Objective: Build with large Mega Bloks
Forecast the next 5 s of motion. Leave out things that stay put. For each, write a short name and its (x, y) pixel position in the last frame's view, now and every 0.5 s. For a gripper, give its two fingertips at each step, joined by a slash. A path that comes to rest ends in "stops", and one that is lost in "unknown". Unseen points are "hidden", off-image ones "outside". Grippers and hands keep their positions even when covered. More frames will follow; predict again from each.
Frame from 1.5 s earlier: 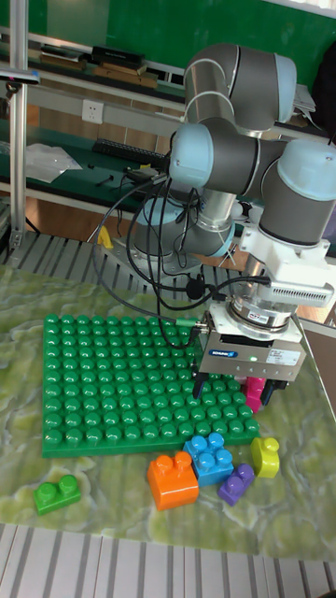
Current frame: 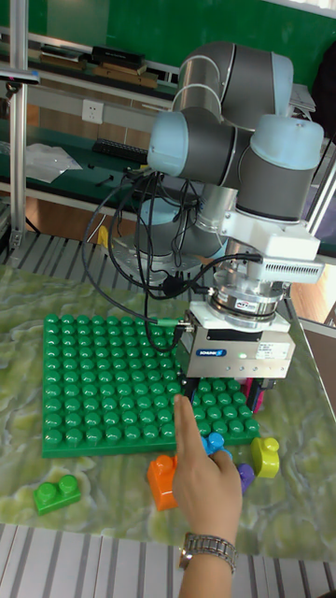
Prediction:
robot gripper: (187, 409)/(250, 411) (191, 397)/(244, 399) (196, 382)/(237, 383) (210, 374)/(243, 376) (223, 366)/(250, 370) (235, 361)/(255, 365) (246, 360)/(259, 363) (254, 360)/(262, 361) (253, 361)/(266, 363) (255, 363)/(273, 367) (260, 367)/(285, 373)

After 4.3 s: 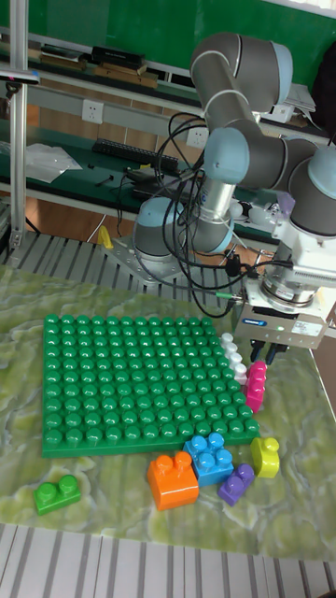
pink four-stud block: (256, 387) (256, 387) (256, 387) (256, 387) (256, 387) (256, 387) (256, 387) (256, 387) (257, 388) (261, 387) (266, 382)
robot gripper: (253, 362)/(268, 364) (258, 365)/(280, 370) (257, 369)/(282, 376) (252, 373)/(277, 381) (247, 377)/(272, 386) (245, 381)/(270, 389) (243, 384)/(268, 393) (245, 385)/(269, 393) (248, 387)/(269, 393) (252, 385)/(270, 391) (258, 380)/(276, 386)

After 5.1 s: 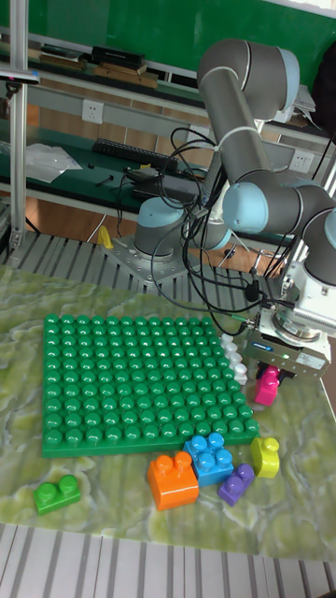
pink four-stud block: (267, 382) (261, 368) (255, 355) (246, 357) (236, 370) (227, 381) (224, 382) stops
robot gripper: (259, 379)/(278, 385) (253, 366)/(272, 369) (247, 352)/(267, 353) (238, 355)/(258, 355) (227, 368)/(248, 367) (218, 379)/(239, 378) (216, 380)/(236, 379) stops

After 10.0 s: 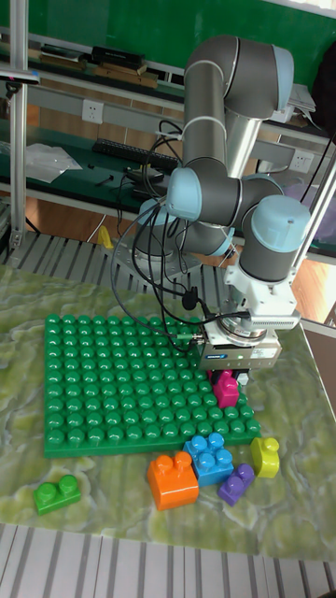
pink four-stud block: (224, 385) (224, 386) (224, 384) (224, 383) (224, 382) (224, 380) stops
robot gripper: (214, 384)/(235, 383) (214, 384)/(235, 384) (213, 383)/(234, 382) (214, 382)/(235, 380) (216, 378)/(238, 376) (217, 375)/(241, 373) (219, 367)/(243, 365) (222, 365)/(240, 364) (224, 364)/(237, 364) (224, 368)/(237, 367) (224, 370)/(237, 370)

